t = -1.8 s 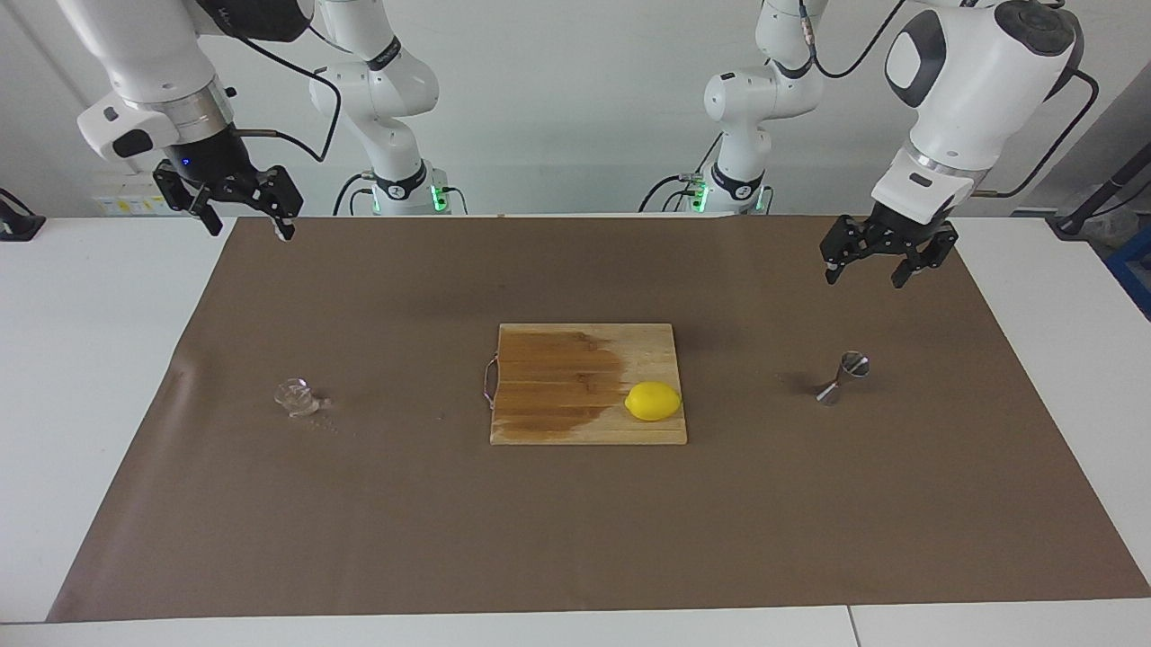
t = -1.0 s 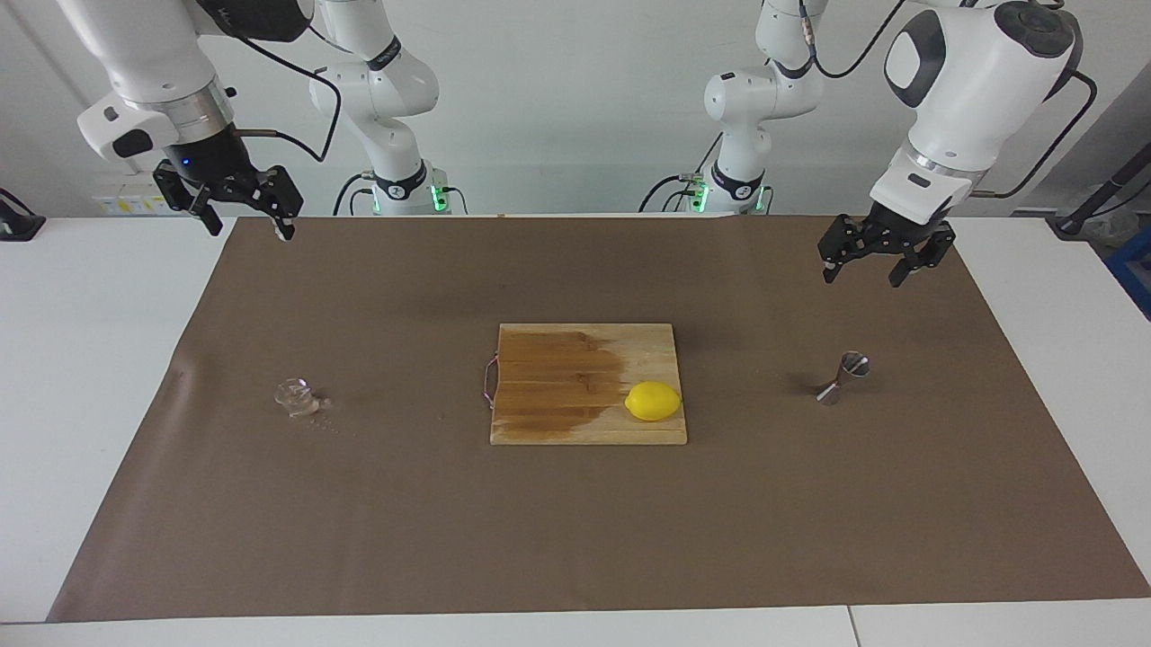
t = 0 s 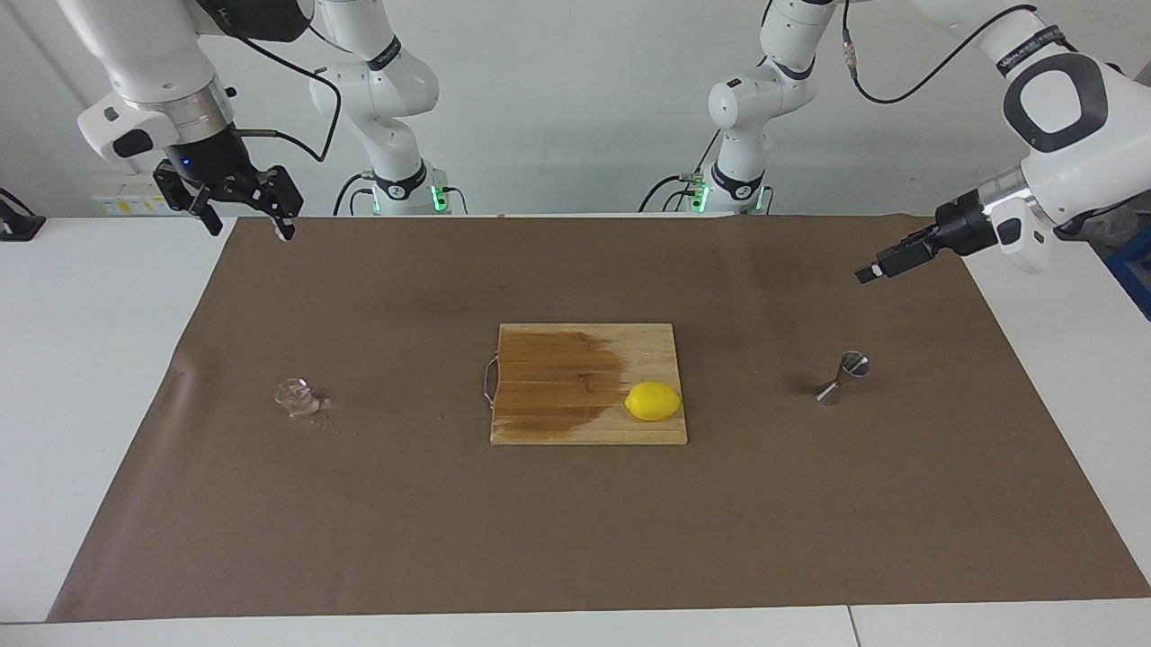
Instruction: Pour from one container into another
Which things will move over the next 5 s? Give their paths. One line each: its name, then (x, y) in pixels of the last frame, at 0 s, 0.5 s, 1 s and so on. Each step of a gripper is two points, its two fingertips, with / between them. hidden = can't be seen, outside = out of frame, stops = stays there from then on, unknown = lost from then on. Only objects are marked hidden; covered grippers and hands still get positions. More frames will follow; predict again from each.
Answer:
robot's left gripper: (862, 276)/(881, 260) (861, 308)/(862, 273) (865, 345)/(860, 305) (854, 360)/(851, 320) (885, 371)/(876, 329) (879, 386)/(870, 343) (879, 393)/(869, 350) (876, 398)/(867, 354) stops

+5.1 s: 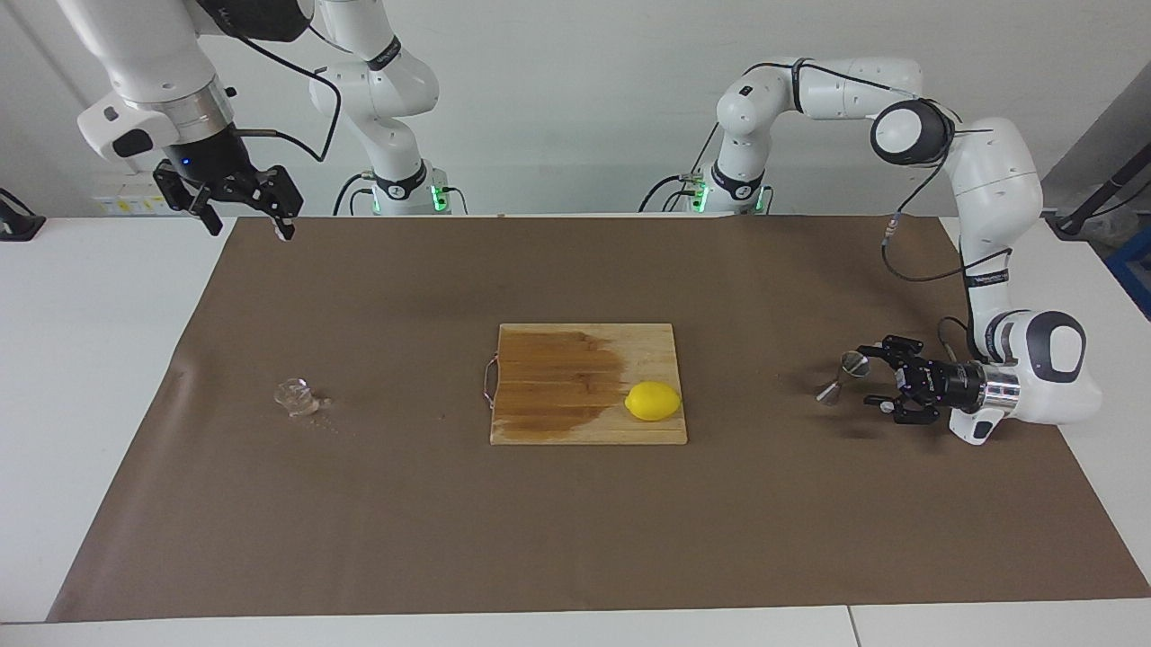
metal jigger: (843, 377) (843, 377) (843, 377) (842, 379) (840, 381) (813, 378) (772, 373) (705, 364) (627, 356) (596, 365) (565, 373)
robot's left gripper: (869, 399)/(861, 353) (865, 397)/(858, 352) (863, 398)/(857, 353) (855, 387)/(852, 361) (854, 385)/(851, 362) (835, 384)/(834, 360) (778, 377)/(782, 352) (708, 366)/(715, 341) (625, 359)/(634, 333) (579, 369)/(587, 343) (560, 377)/(568, 353)

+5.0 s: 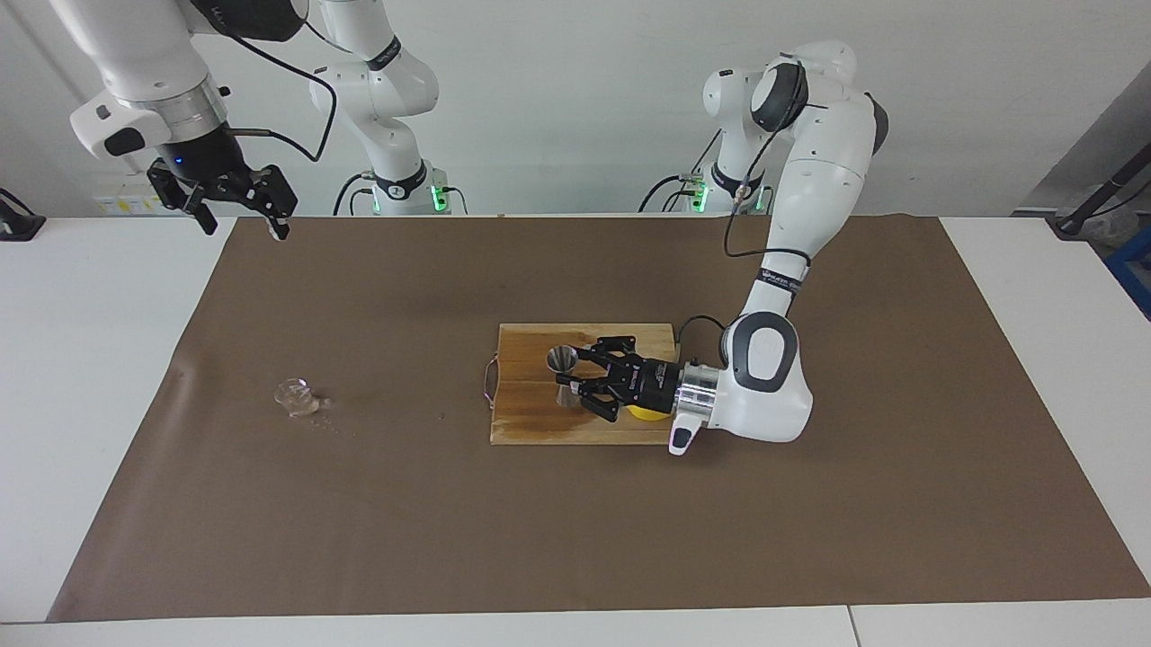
metal jigger: (563, 374) (551, 381) (530, 375) (516, 374) stops
robot's left gripper: (559, 377)/(567, 353) (545, 381)/(553, 358) (521, 375)/(530, 353) (507, 374)/(516, 352) (503, 377)/(512, 356) (503, 378)/(511, 357) (504, 391)/(519, 352) (521, 406)/(535, 362) (580, 424)/(584, 377) (705, 416)/(705, 373) (773, 372)/(798, 351)
robot's right gripper: (214, 229)/(281, 234) (218, 235)/(285, 239) (223, 248)/(288, 252) (226, 248)/(291, 252) (227, 249)/(292, 253) (227, 249)/(292, 253) (226, 251)/(291, 255) (222, 259)/(290, 258) (210, 313)/(273, 287) (222, 376)/(267, 333) (254, 400)/(280, 353)

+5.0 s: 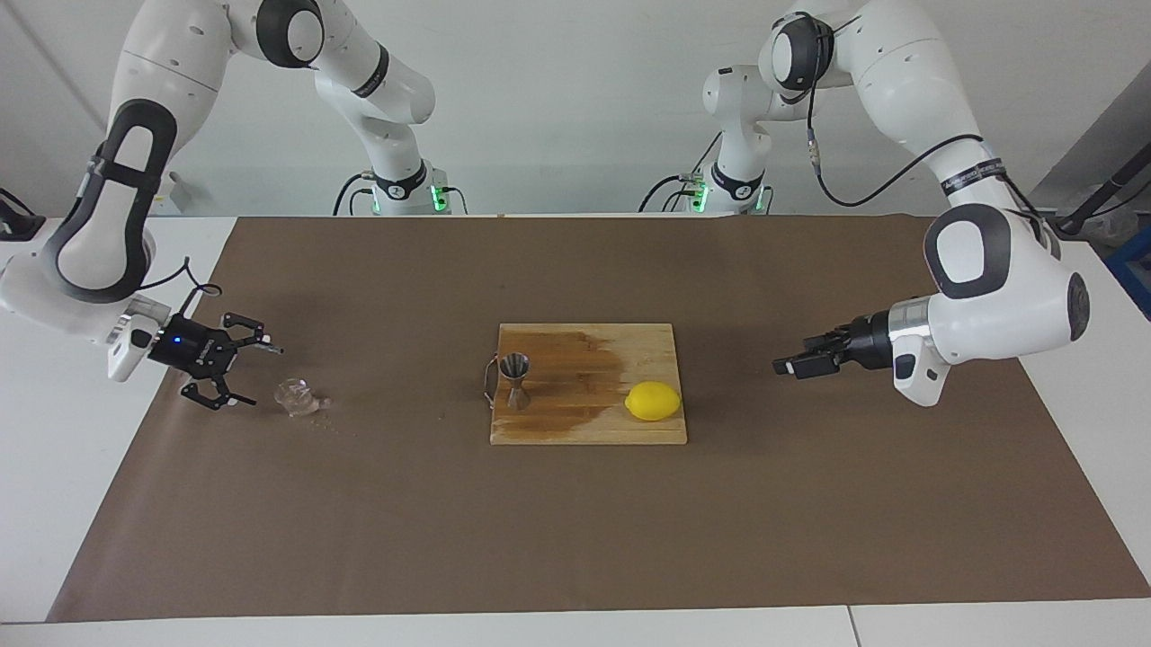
small clear glass: (297, 397) (297, 397) (297, 397) (296, 398) (295, 399) (302, 403) (335, 387) (399, 367) (448, 365) (476, 358) (495, 353)
robot's left gripper: (777, 368)/(804, 348) (817, 316)/(872, 315) (841, 307)/(902, 316) (852, 263)/(913, 273) (870, 226)/(933, 236) (864, 245)/(924, 256) (872, 242)/(933, 251) (872, 242)/(932, 251) (869, 249)/(926, 247) (867, 246)/(924, 244) (862, 237)/(917, 234)
robot's right gripper: (255, 401)/(280, 354) (267, 417)/(292, 369) (277, 427)/(301, 379) (283, 426)/(306, 379) (298, 418)/(310, 393) (304, 421)/(316, 396) (327, 409)/(340, 382) (403, 391)/(415, 363) (448, 390)/(459, 363) (473, 381)/(483, 356) (484, 375)/(497, 351)

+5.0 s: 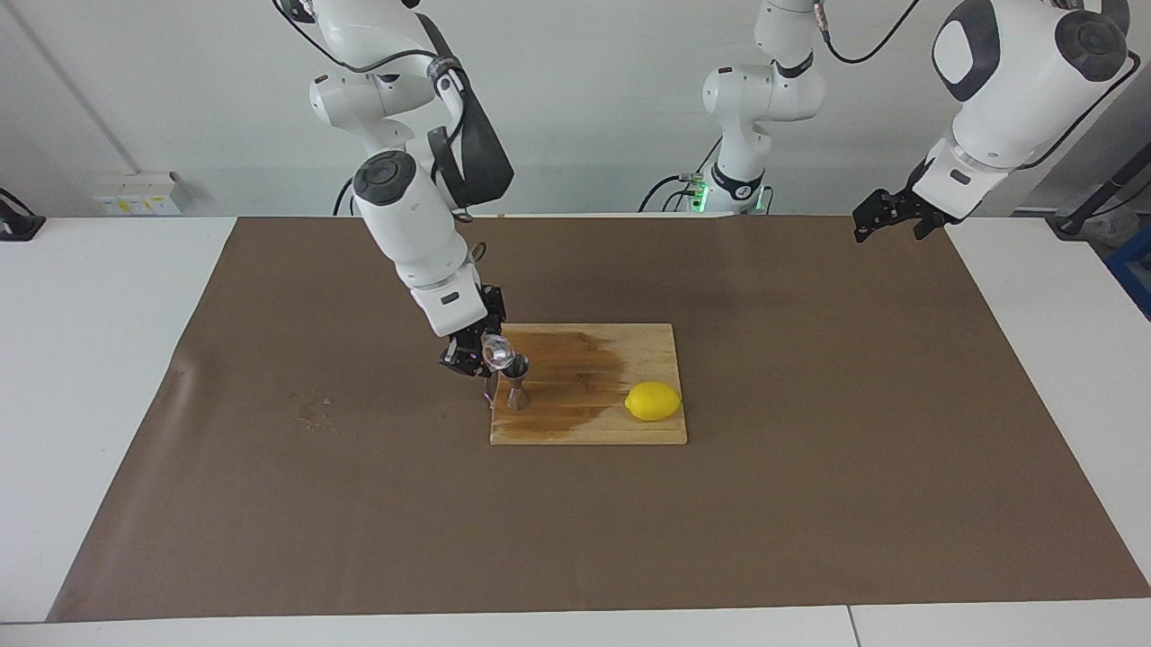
small clear glass: (496, 352) (496, 351) (494, 338) (492, 332) (491, 336) (494, 340) (493, 345) (500, 347) (498, 347) (495, 348) (470, 349)
robot's right gripper: (485, 375)/(498, 351) (481, 373)/(495, 351) (479, 358)/(493, 336) (475, 349)/(489, 327) (474, 353)/(487, 331) (478, 355)/(491, 332) (475, 358)/(488, 336) (481, 359)/(494, 337) (479, 361)/(493, 339) (478, 362)/(491, 340) (456, 366)/(472, 341)

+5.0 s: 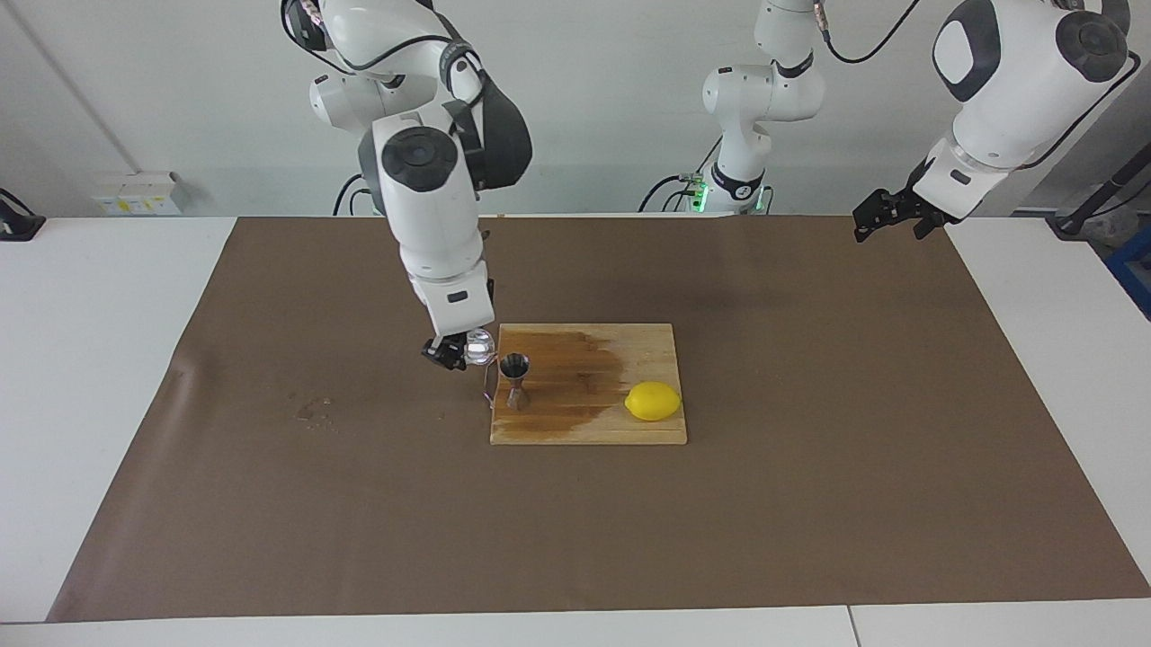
small clear glass: (478, 347) (378, 376) (290, 382) (292, 389) (301, 401) stops
robot's right gripper: (461, 365)/(477, 342) (370, 399)/(387, 371) (287, 405)/(301, 379) (293, 409)/(304, 386) (300, 417)/(310, 394) (311, 419)/(321, 397) (300, 426)/(319, 388) (284, 401)/(322, 352) (270, 398)/(328, 364) (216, 369)/(286, 363) (189, 268)/(256, 277)

